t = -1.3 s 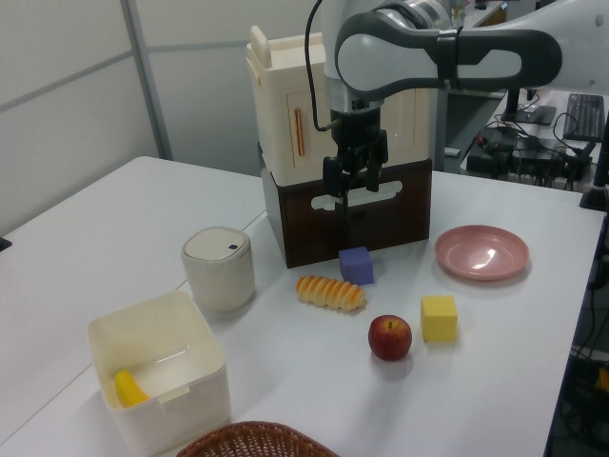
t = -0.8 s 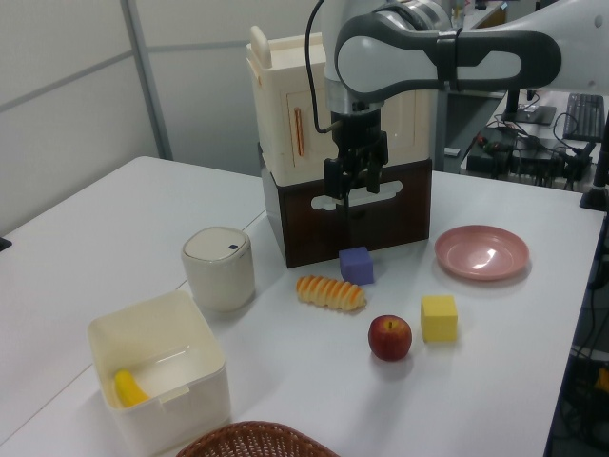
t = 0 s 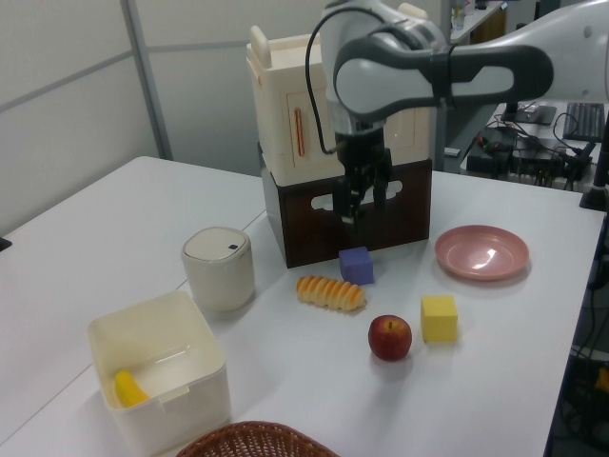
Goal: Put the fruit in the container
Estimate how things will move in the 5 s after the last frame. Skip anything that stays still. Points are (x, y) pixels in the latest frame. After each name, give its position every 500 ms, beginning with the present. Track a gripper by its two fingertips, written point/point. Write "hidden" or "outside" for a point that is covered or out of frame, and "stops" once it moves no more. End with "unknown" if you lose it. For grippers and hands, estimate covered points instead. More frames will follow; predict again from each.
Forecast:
red apple: (389, 338) (389, 338) (389, 338) (391, 338) (401, 336) (410, 336) (412, 334) (381, 317) (300, 292) (215, 287) (194, 340)
gripper: (380, 209)/(355, 232) (383, 246)/(362, 271) (392, 283)/(375, 311) (391, 310)/(377, 339) (388, 316)/(375, 346) (398, 323)/(387, 355) (414, 319)/(406, 350) (391, 302)/(383, 330) (296, 278)/(284, 308) (218, 262)/(197, 293) (177, 309)/(153, 340)

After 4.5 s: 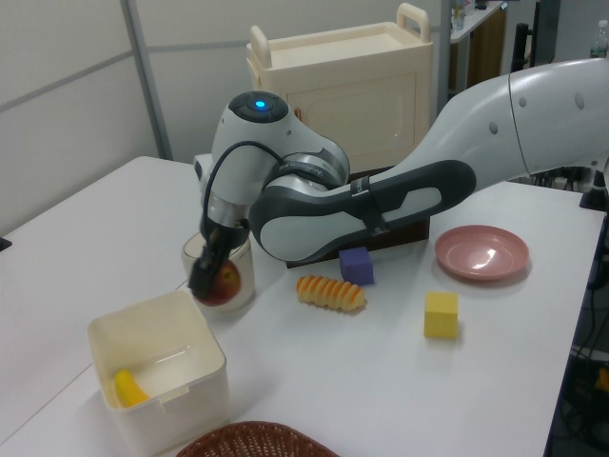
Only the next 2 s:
red apple: (217, 282) (196, 335) (183, 370) (181, 369) (175, 365)
yellow banana: (133, 393) (133, 393) (140, 390) (151, 385) (145, 385)
gripper: (223, 263)/(204, 294) (178, 307)/(153, 338) (181, 304)/(152, 340) (235, 262)/(206, 295) (336, 221)/(308, 252)

